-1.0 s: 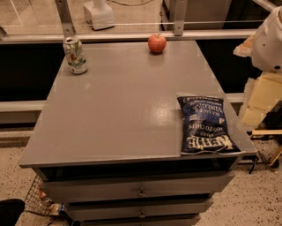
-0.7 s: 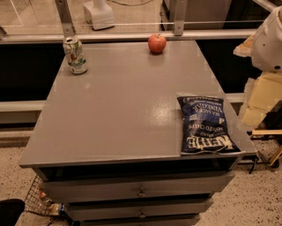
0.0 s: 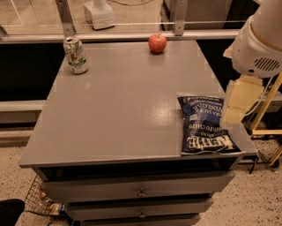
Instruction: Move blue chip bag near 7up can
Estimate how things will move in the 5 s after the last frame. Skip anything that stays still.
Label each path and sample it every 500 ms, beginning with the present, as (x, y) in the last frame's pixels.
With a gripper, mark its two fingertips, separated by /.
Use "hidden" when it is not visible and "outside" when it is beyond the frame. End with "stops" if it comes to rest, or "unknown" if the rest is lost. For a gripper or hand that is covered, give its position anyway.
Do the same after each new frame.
blue chip bag: (206, 125) (206, 125) (206, 125) (205, 129) (204, 134) (205, 132) (205, 131) (205, 131) (205, 131) (205, 131) (202, 126)
robot gripper with yellow fingers: (226, 126)/(225, 55) (215, 129)/(222, 67) (211, 133)/(223, 83) (202, 134)/(212, 95) (194, 134)/(200, 108) (195, 128)/(197, 118) (194, 128)/(196, 120) (194, 128)/(196, 120) (194, 128)/(196, 120) (194, 128)/(196, 120) (193, 121)/(195, 114)

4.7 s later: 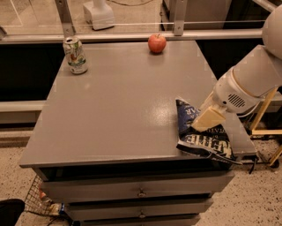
blue chip bag: (205, 131) (201, 123) (192, 107) (181, 86) (164, 68) (147, 58) (139, 54) (135, 53) (130, 51) (122, 48) (111, 42)
robot gripper with yellow fingers: (194, 128)/(196, 120) (192, 117)/(194, 110) (185, 100)/(186, 94) (174, 80)/(175, 74) (158, 63)/(159, 57) (142, 53)/(144, 48) (135, 49)/(136, 44) (132, 48)/(133, 43) (126, 46)/(127, 41) (119, 42)/(119, 37) (108, 35)/(109, 31)

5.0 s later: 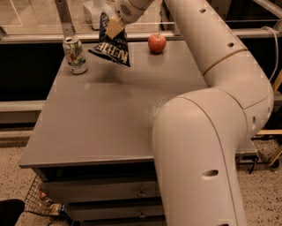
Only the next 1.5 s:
blue chip bag: (111, 42) (109, 44) (106, 46) (104, 48)
robot gripper with yellow fingers: (108, 35)/(109, 31) (105, 37)/(106, 33) (103, 39)/(104, 35) (101, 40)/(102, 36)

